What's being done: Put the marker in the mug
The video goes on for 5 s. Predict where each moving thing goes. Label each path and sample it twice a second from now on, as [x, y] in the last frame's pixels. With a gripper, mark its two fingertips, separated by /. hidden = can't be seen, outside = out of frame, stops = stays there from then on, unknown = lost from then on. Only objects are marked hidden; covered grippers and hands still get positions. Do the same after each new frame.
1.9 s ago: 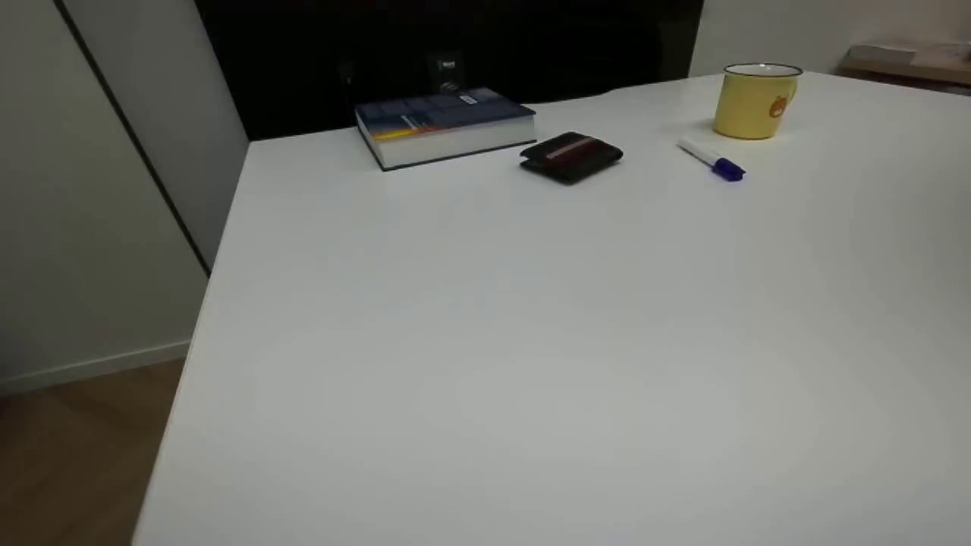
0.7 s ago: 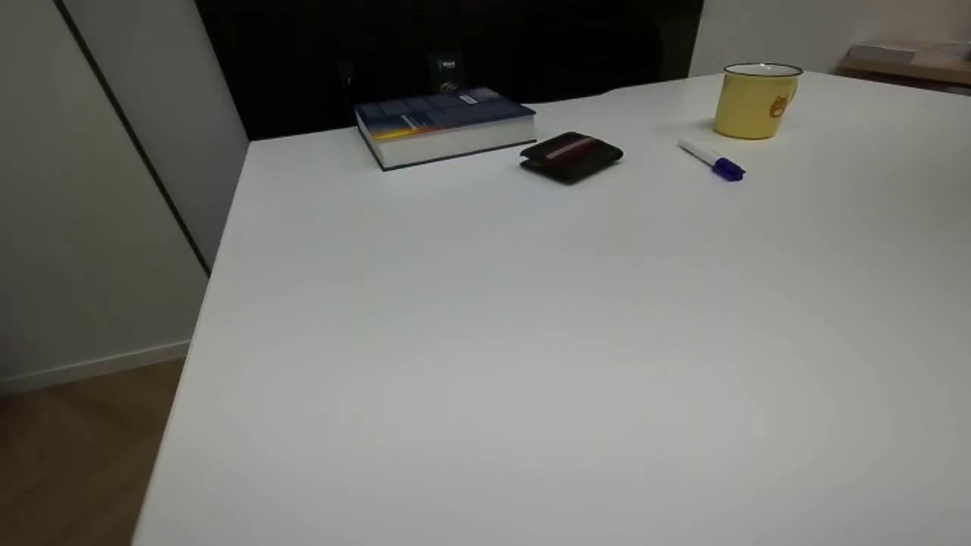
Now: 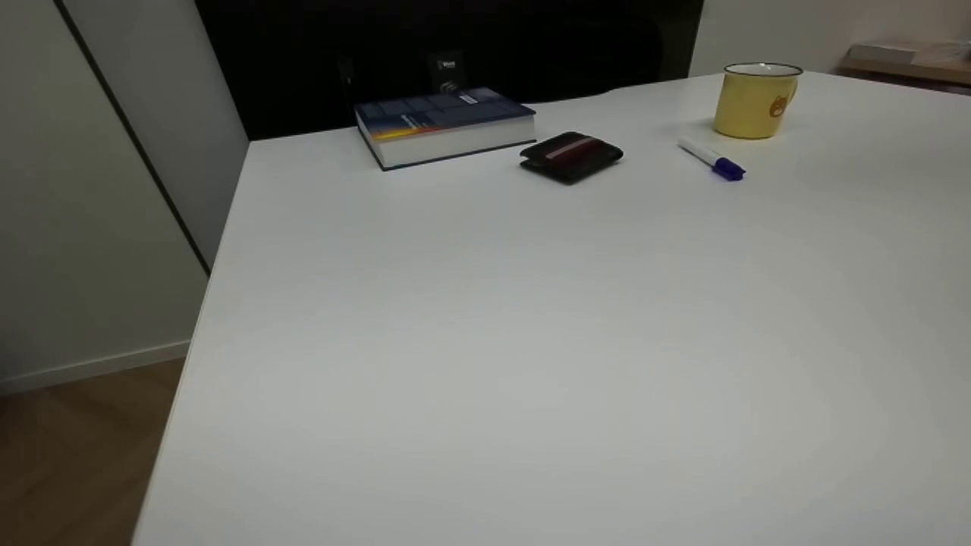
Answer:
gripper: outside outside outside outside outside outside outside/[739, 1] [795, 26]/[714, 22] [795, 54]/[719, 53] [801, 83]/[725, 85] [808, 93]/[731, 95]

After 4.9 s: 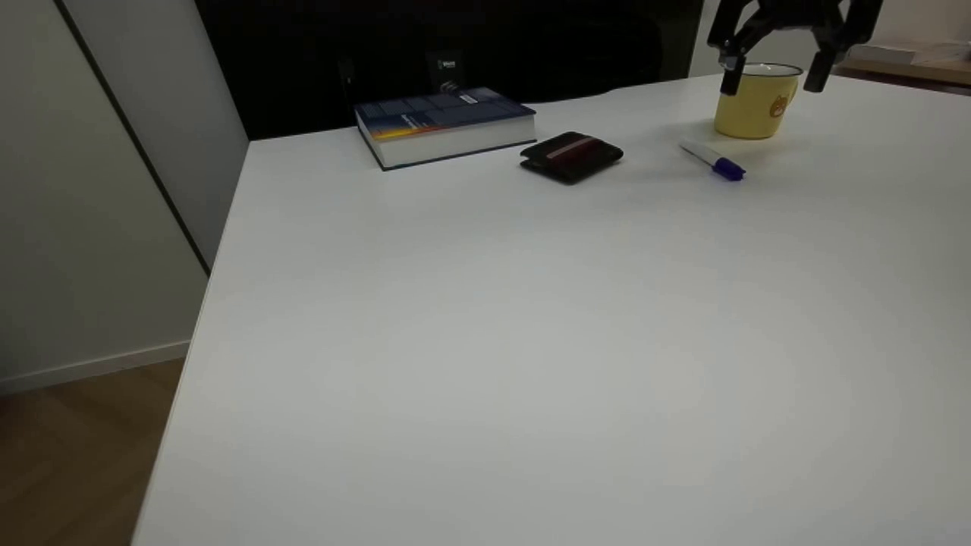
white marker with blue cap: [712, 159] [712, 159] [712, 159] [712, 159] [712, 159] [712, 159] [712, 159] [713, 159] [728, 154] [743, 149] [750, 143]
gripper: [808, 92]/[730, 95] [807, 90]/[730, 93] [797, 97]/[721, 100] [792, 106]/[716, 108] [788, 124]/[713, 126] [784, 139]/[710, 141] [777, 151]/[705, 153] [776, 159]/[705, 161] [769, 172]/[717, 173] [768, 165]/[752, 166] [764, 155]/[750, 156]

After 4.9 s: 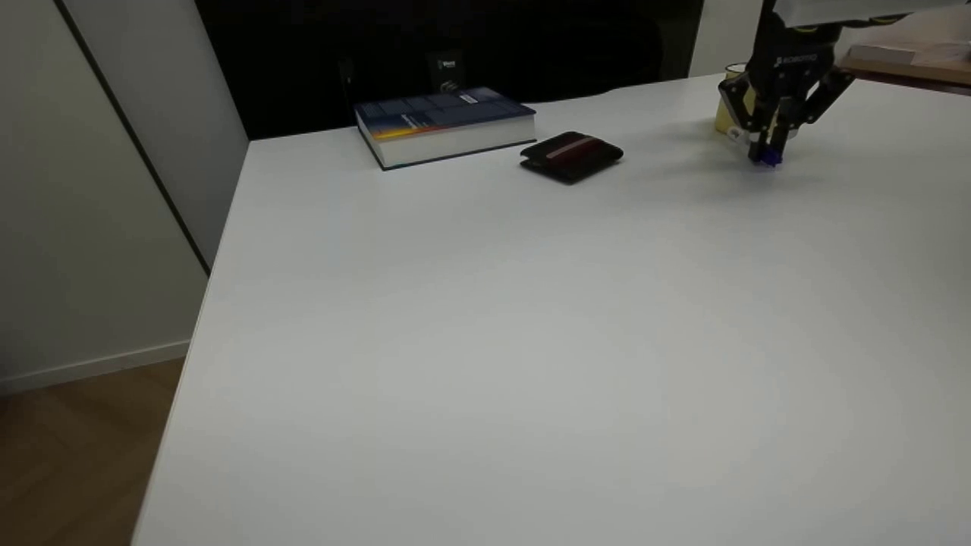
white marker with blue cap: [754, 146] [739, 132] [725, 94] [728, 43] [751, 14] [774, 15] [765, 35] [759, 57] [758, 77] [759, 88] [759, 88]
gripper: [769, 160]/[755, 161] [752, 149]/[737, 150] [739, 103]/[724, 104] [735, 47]/[720, 48] [766, 11]/[750, 10] [784, 7]/[768, 5] [768, 33]/[754, 31] [770, 41]/[756, 38] [790, 43]/[747, 34] [815, 45]/[732, 35] [791, 30]/[709, 29]

